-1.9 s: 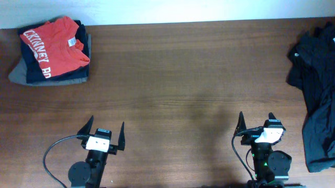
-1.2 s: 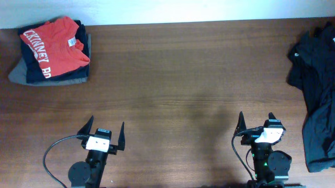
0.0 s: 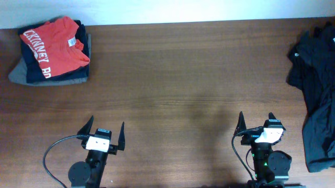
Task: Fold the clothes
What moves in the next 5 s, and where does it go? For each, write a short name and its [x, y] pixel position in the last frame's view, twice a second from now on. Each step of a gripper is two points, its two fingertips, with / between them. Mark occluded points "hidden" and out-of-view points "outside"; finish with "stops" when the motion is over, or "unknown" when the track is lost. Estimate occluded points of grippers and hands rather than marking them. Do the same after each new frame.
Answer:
robot's right gripper: [242, 113]/[270, 114] [242, 113]/[270, 114] [239, 113]/[265, 113] [223, 119]/[241, 113] [239, 104]/[264, 98] [271, 49]/[298, 58] [300, 39]/[326, 49] [311, 45]/[332, 58] [306, 49]/[324, 62] [311, 40]/[329, 53] [305, 47]/[321, 59]

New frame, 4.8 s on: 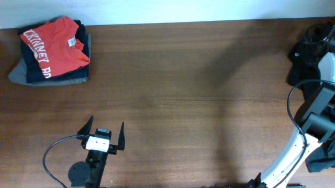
dark green Nike T-shirt: [320, 104] [320, 104] [320, 104] [320, 104] [320, 104] [320, 104] [320, 104] [320, 104] [320, 104] [314, 101] [309, 98]
robot's right gripper: [309, 43]/[326, 55] [306, 47]/[321, 58] [309, 50]/[316, 55] [312, 54]/[312, 54] [316, 40]/[328, 49] [314, 41]/[326, 48] [309, 47]/[319, 53] [313, 52]/[313, 52] [307, 52]/[307, 53] [300, 34]/[300, 34] [232, 24]/[232, 24]

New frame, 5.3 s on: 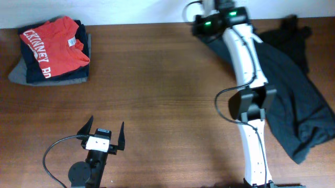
dark green Nike T-shirt: [283, 93] [266, 92] [229, 94] [214, 98] [204, 101] [196, 100] [195, 100] [195, 100] [195, 100] [196, 99] [202, 93]
black garment with small white logo: [291, 59] [274, 59] [256, 62] [253, 64] [252, 65] [252, 65] [252, 65] [253, 65] [253, 65] [263, 63] [285, 63]
robot's right gripper: [188, 31]/[188, 31] [167, 44]/[167, 44] [122, 75]/[122, 75] [105, 92]/[105, 92] [98, 94]/[115, 84] [205, 22]/[229, 21] [231, 44]/[253, 46] [227, 61]/[247, 63] [238, 63]/[238, 63] [256, 53]/[256, 53] [314, 36]/[314, 36]

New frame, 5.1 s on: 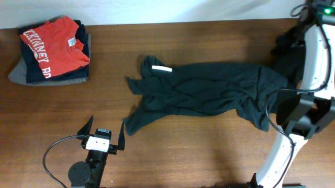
black garment with small white logo: [291, 64] [313, 84] [326, 84] [319, 89] stops
robot's left gripper: [92, 117]/[121, 122] [92, 117]/[121, 122] [92, 117]/[121, 122] [92, 117]/[121, 122] [92, 117]/[121, 122] [92, 117]/[121, 122] [92, 117]/[121, 122] [107, 116]/[133, 128] [115, 118]/[139, 133] [127, 98]/[145, 109] [122, 121]/[141, 120]
robot's right gripper: [324, 38]/[324, 39] outside outside outside outside [305, 46]/[322, 57] [294, 53]/[311, 67] [276, 73]/[302, 89] [260, 93]/[285, 108] [250, 97]/[275, 110] [249, 96]/[274, 108]

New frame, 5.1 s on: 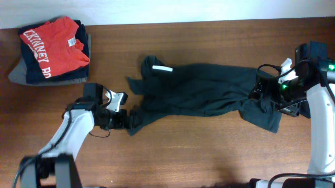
dark green Nike T-shirt: [204, 93] [204, 93] [204, 93] [204, 93] [204, 92] [194, 94] [184, 98] [181, 99] [181, 99] [181, 99] [183, 101]
robot's left gripper: [122, 123]/[141, 122] [123, 120]/[142, 120] [120, 122]/[139, 119] [131, 123]/[136, 122] [131, 111]/[131, 111] [113, 91]/[113, 91] [92, 96]/[92, 96] stops
robot's right gripper: [249, 96]/[274, 108] [249, 97]/[274, 108] [249, 97]/[274, 108] [249, 97]/[274, 109] [249, 98]/[274, 109] [243, 108]/[268, 120] [228, 120]/[247, 134] [230, 132]/[251, 146] [234, 133]/[255, 145] [236, 134]/[256, 147] [240, 137]/[252, 144]

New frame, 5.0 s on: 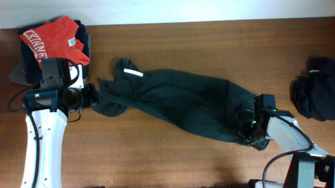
dark green Nike T-shirt: [183, 101] [183, 102] [168, 103] [159, 105] [155, 110] [160, 98] [174, 72] [188, 47] [184, 45] [175, 48] [196, 81]
robot's left gripper: [91, 97]/[92, 97] [92, 97]/[92, 97] [82, 74]/[82, 74] [58, 72]/[58, 72] [19, 86]/[19, 86] outside [26, 44]/[26, 44] outside outside [65, 31]/[65, 31] [49, 46]/[49, 46]
robot's right gripper: [240, 137]/[252, 144] [244, 141]/[244, 141] [263, 100]/[263, 100] [302, 78]/[302, 78] [314, 74]/[315, 75] [327, 73]/[327, 73] [314, 49]/[314, 49] outside outside [305, 27]/[305, 27] [309, 32]/[310, 32]

